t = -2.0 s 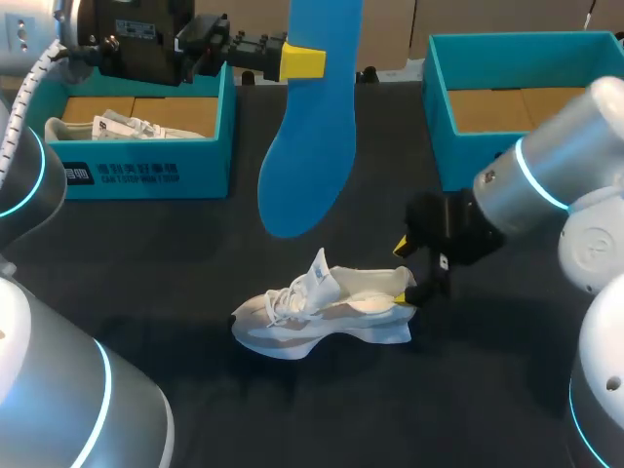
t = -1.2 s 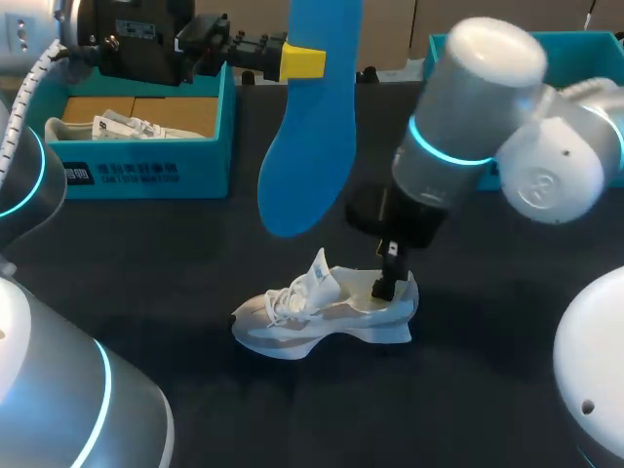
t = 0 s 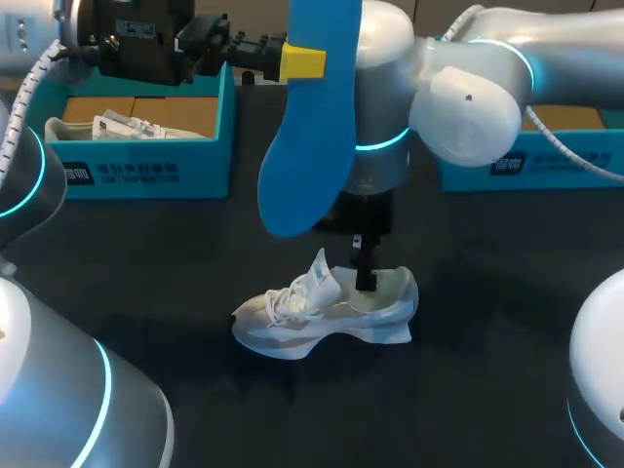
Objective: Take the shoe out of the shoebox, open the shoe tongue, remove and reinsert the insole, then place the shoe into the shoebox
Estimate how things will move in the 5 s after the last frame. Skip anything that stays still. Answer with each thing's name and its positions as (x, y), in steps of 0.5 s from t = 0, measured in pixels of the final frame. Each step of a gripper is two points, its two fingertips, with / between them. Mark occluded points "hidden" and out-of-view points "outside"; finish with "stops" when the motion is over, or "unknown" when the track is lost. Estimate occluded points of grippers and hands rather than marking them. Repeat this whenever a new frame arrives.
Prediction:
white sneaker: (327, 312) (327, 312) (327, 312) (327, 312) (322, 310) (320, 305) (322, 300) (327, 295) (336, 288) (343, 287) (344, 294)
robot's right gripper: (369, 293)/(374, 249) (362, 286)/(367, 243) (364, 298)/(366, 261) (365, 305)/(366, 275) (365, 295)/(365, 293) (358, 294)/(359, 292) (363, 307)/(365, 306) (366, 313)/(368, 312) (367, 314)/(369, 314) (373, 314)/(375, 314) (374, 323)/(376, 323)

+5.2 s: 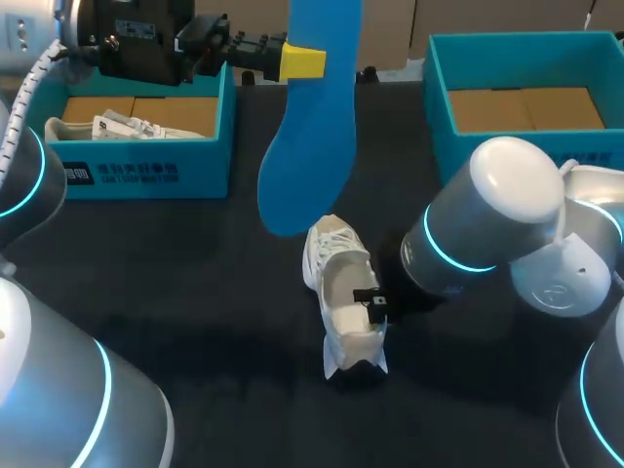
blue and black insole: (315, 110) (315, 110) (315, 110) (315, 110) (315, 110) (315, 110) (315, 110) (315, 109) (319, 101) (326, 89) (332, 91)
robot's left gripper: (323, 63)/(323, 64) (323, 63)/(323, 64) (323, 63)/(323, 64) (323, 63)/(323, 64) (323, 63)/(323, 64) (323, 63)/(323, 64) (323, 63)/(323, 64) (323, 63)/(323, 64) (324, 54)/(324, 56) (329, 63)/(329, 67) (329, 89)/(328, 93)
robot's right gripper: (373, 325)/(375, 325) (350, 319)/(382, 321) (359, 296)/(405, 303) (366, 268)/(406, 281) (404, 224)/(438, 244) (427, 169)/(451, 199) (449, 171)/(456, 206) (458, 143)/(454, 184) stops

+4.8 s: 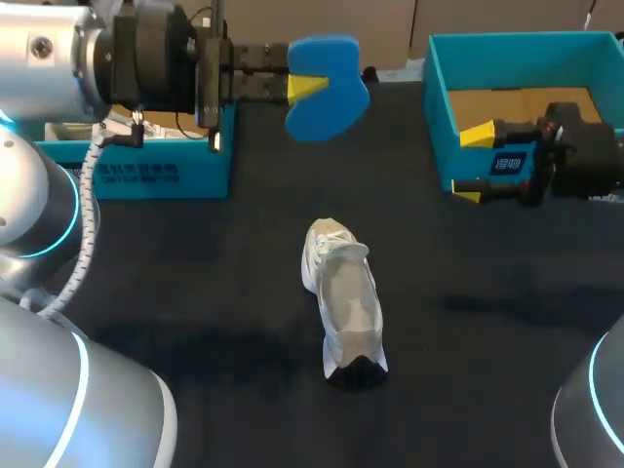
blue and black insole: (328, 88) (338, 97) (338, 95) (349, 135) (347, 156) (344, 149) (347, 163) (357, 170) (367, 177) (375, 181) (378, 182)
robot's left gripper: (327, 75)/(327, 80) (336, 98)/(336, 102) (336, 94)/(336, 98) (345, 140)/(345, 143) (345, 167)/(345, 169) (342, 168)/(342, 170) (349, 182)/(349, 183) (357, 188)/(356, 190) (368, 201)/(367, 202) (381, 201)/(380, 202) (385, 202)/(384, 203)
robot's right gripper: (459, 144)/(452, 185) (459, 144)/(452, 185) (459, 143)/(452, 185) (459, 144)/(452, 185) (459, 144)/(452, 185) (459, 143)/(452, 185) (459, 143)/(452, 185) (439, 141)/(433, 183) (429, 144)/(424, 186) (395, 141)/(394, 182) (391, 146)/(389, 187)

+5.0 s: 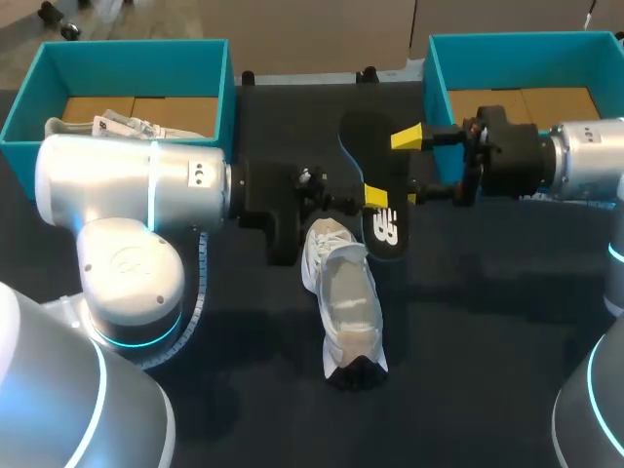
blue and black insole: (378, 182) (378, 183) (378, 183) (378, 183) (378, 180) (378, 181) (377, 195) (373, 200) (371, 208) (370, 215) (370, 215)
robot's left gripper: (385, 202)/(384, 203) (386, 203)/(385, 204) (386, 203)/(385, 204) (386, 203)/(385, 204) (386, 203)/(385, 204) (389, 199)/(379, 210) (350, 176)/(322, 201) (337, 167)/(305, 194) (344, 123)/(298, 151) (368, 98)/(315, 126) (418, 92)/(357, 112)
robot's right gripper: (391, 146)/(389, 187) (379, 149)/(379, 181) (384, 157)/(385, 175) (384, 160)/(384, 171) (383, 165)/(383, 168) (382, 167)/(382, 169) (380, 186)/(380, 188) (377, 189)/(377, 191) (372, 205)/(372, 207) stops

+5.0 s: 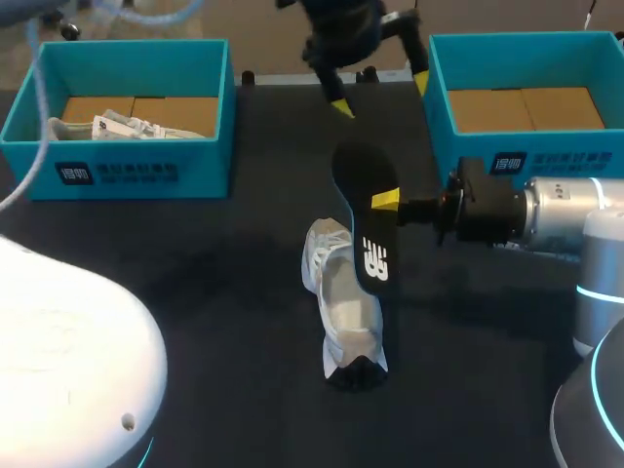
robot's left gripper: (418, 92)/(357, 112) (418, 105)/(353, 111) (414, 102)/(350, 110) (387, 98)/(324, 119) (364, 100)/(309, 133) (335, 116)/(291, 155) (325, 128)/(294, 173) (311, 146)/(293, 194) (316, 147)/(307, 194) (343, 161)/(337, 204) (357, 179)/(354, 199)

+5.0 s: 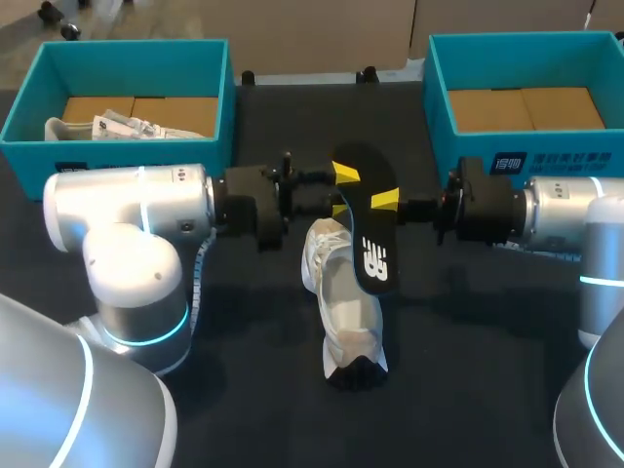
blue and black insole: (370, 215) (370, 215) (370, 215) (370, 214) (358, 219) (336, 227) (332, 232) (331, 231) (327, 244) (324, 254) (323, 263)
robot's left gripper: (357, 179)/(354, 199) (365, 181)/(363, 194) (371, 183)/(369, 189) (373, 184)/(372, 187) (362, 187)/(361, 191) (344, 196)/(343, 200) (346, 207)/(345, 211) (351, 212)/(350, 216) (345, 224)/(344, 229) (346, 252)/(345, 257) (342, 257)/(341, 262)
robot's right gripper: (371, 205)/(371, 206) (371, 205)/(371, 206) (371, 205)/(371, 206) (371, 205)/(371, 206) (396, 200)/(398, 219) (417, 191)/(426, 215) (432, 219)/(447, 222) (435, 228)/(453, 215) (443, 245)/(451, 214) (451, 287)/(446, 240) (456, 294)/(450, 246)

